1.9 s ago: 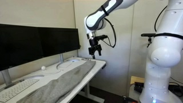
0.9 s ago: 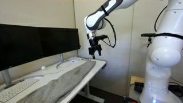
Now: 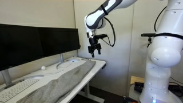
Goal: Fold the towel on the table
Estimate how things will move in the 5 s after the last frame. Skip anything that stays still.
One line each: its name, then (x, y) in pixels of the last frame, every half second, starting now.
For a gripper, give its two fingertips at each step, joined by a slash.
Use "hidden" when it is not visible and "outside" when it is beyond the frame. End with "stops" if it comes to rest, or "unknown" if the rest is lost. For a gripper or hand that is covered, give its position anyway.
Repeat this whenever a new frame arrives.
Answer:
gripper: (100, 55)/(94, 57) (96, 49)/(90, 50) (93, 45)/(88, 47) (96, 42)/(91, 43) (96, 43)/(91, 43) (98, 48)/(93, 49) (98, 53)/(92, 54) (97, 54)/(92, 56) (97, 56)/(92, 57) (96, 58)/(91, 59) (97, 59)/(92, 60)

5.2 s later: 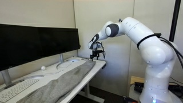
gripper: (97, 60)/(92, 61) (97, 62)/(93, 63) (97, 63)/(93, 64) (96, 64)/(94, 64) (95, 64)/(95, 64) (94, 64)/(93, 64) (92, 61)/(92, 61) (94, 59)/(93, 59) (92, 59)/(91, 59) (85, 57)/(85, 58) (83, 60)/(82, 60)

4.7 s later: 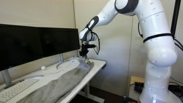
gripper: (84, 58)/(83, 58) (82, 61)/(82, 61) (79, 65)/(78, 65) (81, 63)/(79, 64) (98, 55)/(93, 56) (103, 52)/(96, 53) (100, 53)/(94, 53) (90, 54)/(84, 55) (83, 59)/(76, 62) (79, 65)/(72, 69) (79, 66)/(73, 70)

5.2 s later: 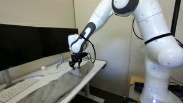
gripper: (79, 66)/(74, 69) (78, 69)/(76, 70) (76, 69)/(75, 69) (69, 68)/(68, 68) (65, 65)/(65, 66) (66, 65)/(65, 66) (66, 65)/(64, 66) (68, 65)/(63, 68) (74, 70)/(66, 74) (78, 71)/(70, 76) (77, 74)/(70, 80)

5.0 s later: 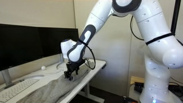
gripper: (77, 74)/(70, 80) (74, 77)/(70, 80) (71, 78)/(71, 78) (63, 75)/(62, 76) (54, 73)/(53, 73) (61, 72)/(57, 75) (69, 71)/(62, 79) (72, 72)/(66, 79) (73, 73)/(67, 81) (74, 72)/(69, 80) (75, 73)/(71, 78)

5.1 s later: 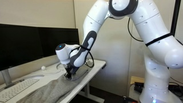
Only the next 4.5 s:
gripper: (75, 74)/(72, 78) (73, 75)/(73, 76) (72, 75)/(72, 75) (64, 71)/(64, 72) (56, 73)/(55, 74) (44, 80)/(44, 80) (33, 92)/(32, 93) (24, 101)/(23, 102) (28, 98)/outside (30, 86)/(13, 100)

